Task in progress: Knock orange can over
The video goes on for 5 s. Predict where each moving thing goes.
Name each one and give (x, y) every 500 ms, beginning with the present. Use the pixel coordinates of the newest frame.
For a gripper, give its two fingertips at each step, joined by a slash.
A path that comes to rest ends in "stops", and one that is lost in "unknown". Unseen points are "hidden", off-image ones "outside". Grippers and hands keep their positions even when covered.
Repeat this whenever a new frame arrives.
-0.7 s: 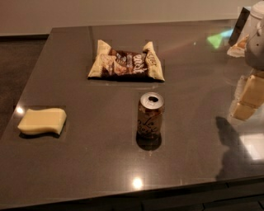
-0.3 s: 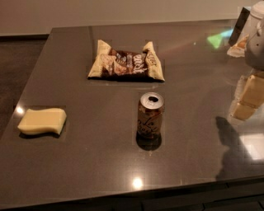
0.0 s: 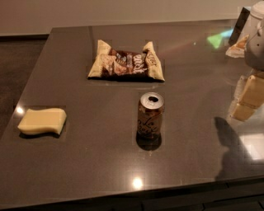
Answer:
orange soda can: (150, 116) (150, 116) (150, 116) (150, 116) (150, 117) (149, 117) (148, 118) (155, 113) (161, 107) (169, 104) (176, 107)
robot gripper: (232, 122)/(226, 54) (218, 134)/(213, 64) (194, 146)/(194, 75) (169, 148)/(175, 81) (155, 143)/(163, 87) (147, 134)/(156, 93) (139, 126)/(148, 99) (146, 121)/(153, 95) (153, 115)/(158, 91) (162, 114)/(164, 91) (169, 118)/(171, 94)

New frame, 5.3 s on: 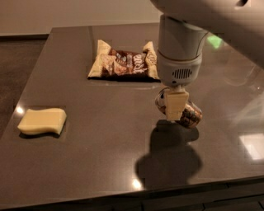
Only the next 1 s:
orange soda can: (179, 108) (169, 108) (140, 112)
robot gripper: (173, 119)/(173, 96) (173, 121)/(173, 91) (173, 130)/(172, 80)

